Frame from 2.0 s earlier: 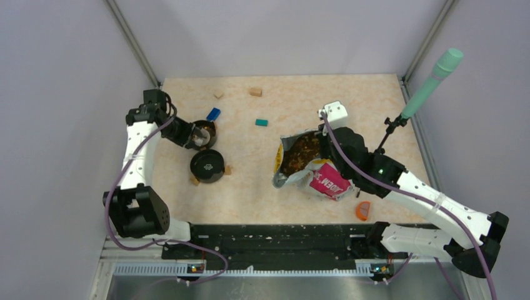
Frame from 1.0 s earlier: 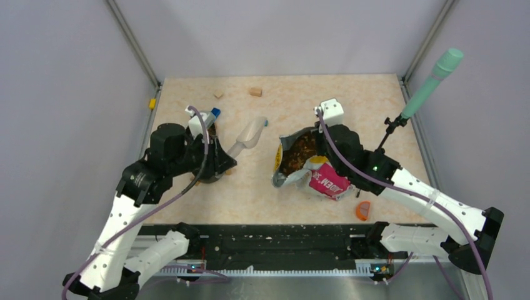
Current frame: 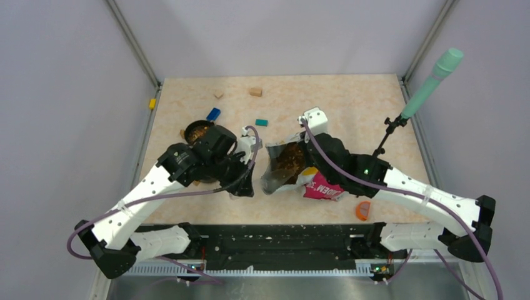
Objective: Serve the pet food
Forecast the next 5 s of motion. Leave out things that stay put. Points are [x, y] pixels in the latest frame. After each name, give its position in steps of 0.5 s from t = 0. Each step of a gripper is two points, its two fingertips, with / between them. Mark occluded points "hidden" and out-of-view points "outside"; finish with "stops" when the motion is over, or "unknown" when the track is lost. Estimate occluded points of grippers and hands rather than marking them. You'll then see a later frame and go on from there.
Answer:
clear plastic scoop: [267, 177] [265, 175] [278, 163] [276, 167] [288, 164] [295, 159] [292, 159] [287, 161] [285, 165] [287, 165] [292, 162]
pink and silver pet food bag: [306, 169] [303, 172] [315, 162] stops
robot's left gripper: [248, 191]/[253, 194] [248, 190]/[253, 193] [266, 172]/[271, 174] [261, 176]/[266, 179] [273, 176]/[278, 179] [285, 172]/[289, 174] [279, 170]/[284, 173] [269, 170]/[273, 174] [262, 180]/[266, 185] [276, 172]/[280, 176] [279, 177]/[285, 179]
robot's right gripper: [303, 143]/[304, 143] [286, 149]/[287, 149] [304, 134]/[305, 133] [313, 144]/[314, 143] [309, 144]/[310, 144] [311, 143]/[312, 142] [312, 142]/[313, 141] stops

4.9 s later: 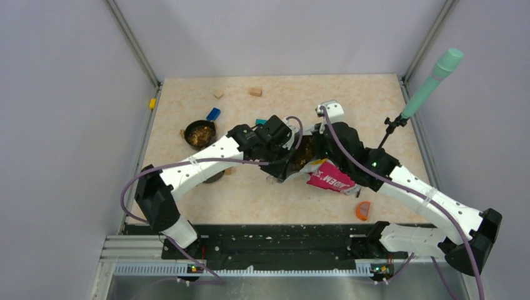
clear plastic scoop: [291, 162] [300, 158] [298, 156] [292, 158] [285, 161] [272, 157] [257, 153] [243, 151] [230, 157] [219, 163] [214, 167]
robot's left gripper: [279, 177]/[284, 179] [289, 174]/[295, 176] [287, 167]/[291, 170] [274, 174]/[278, 178] [263, 178]/[267, 183] [255, 181]/[259, 186] [242, 179]/[247, 184] [232, 173]/[238, 175] [225, 178]/[231, 177] [223, 187]/[229, 185] [222, 188]/[227, 184]

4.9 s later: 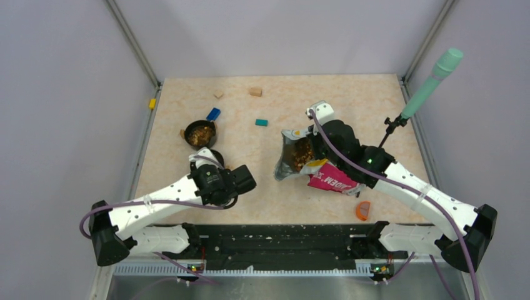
robot's left gripper: [221, 189]/[226, 185] [235, 183]/[240, 179] [234, 183]/[238, 178] [235, 181]/[239, 175] [231, 179]/[233, 173] [234, 173]/[235, 167] [238, 165]/[238, 158] [232, 166]/[231, 160] [228, 171]/[227, 165] [226, 171]/[225, 165] [226, 166]/[226, 159]

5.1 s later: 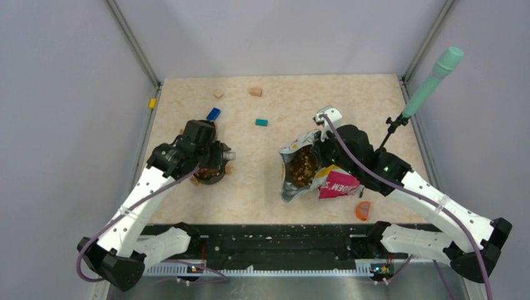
clear plastic scoop: [214, 154] [253, 161] [277, 186] [292, 169] [294, 166] [296, 163] [298, 159] [301, 160] [305, 158] [310, 155] [310, 154]
robot's left gripper: [228, 157]/[228, 150] [249, 178]/[255, 177] [257, 198]/[263, 201] [274, 186]/[279, 188] [277, 187]/[283, 189] [290, 178]/[296, 177] [292, 168]/[298, 167] [284, 179]/[290, 181] [296, 175]/[301, 177] [304, 166]/[309, 168] [307, 160]/[312, 161]
robot's right gripper: [312, 148]/[313, 148] [313, 146]/[314, 146] [314, 143]/[315, 143] [316, 142]/[317, 141] [316, 142]/[317, 141] stops

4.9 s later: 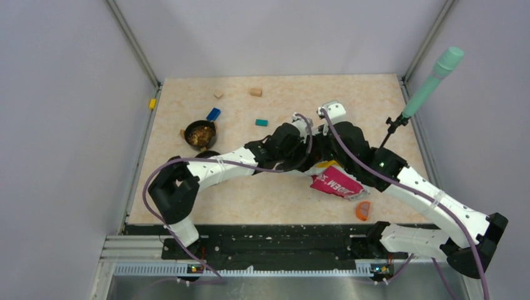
clear plastic scoop: [311, 154] [305, 155] [301, 157] [297, 159] [294, 160] [283, 162] [263, 158] [236, 148] [219, 142] [214, 135] [213, 132]
robot's left gripper: [307, 160]/[312, 162] [300, 159]/[304, 162] [291, 164]/[295, 168] [284, 169]/[288, 174] [275, 174]/[278, 179] [263, 179]/[267, 184] [246, 176]/[251, 180] [226, 171]/[232, 172] [224, 157]/[230, 155] [230, 147]/[235, 143] [235, 137]/[238, 132]

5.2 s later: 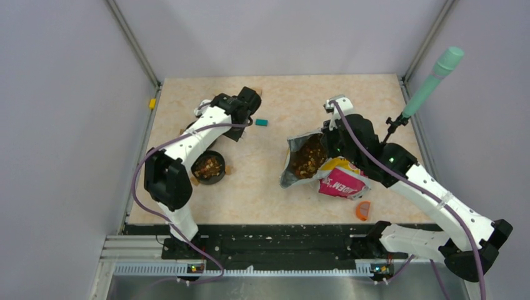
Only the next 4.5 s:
clear plastic scoop: [213, 130] [211, 127] [209, 124] [208, 121] [212, 116] [227, 106] [242, 95] [247, 97] [244, 99] [242, 103]
robot's left gripper: [233, 136]/[235, 131] [227, 131]/[228, 126] [225, 127]/[225, 121] [221, 123]/[220, 117] [214, 122]/[213, 116] [213, 122]/[212, 116] [232, 104]/[237, 99] [240, 115]/[246, 115] [241, 105]/[246, 104] [233, 108]/[247, 105]

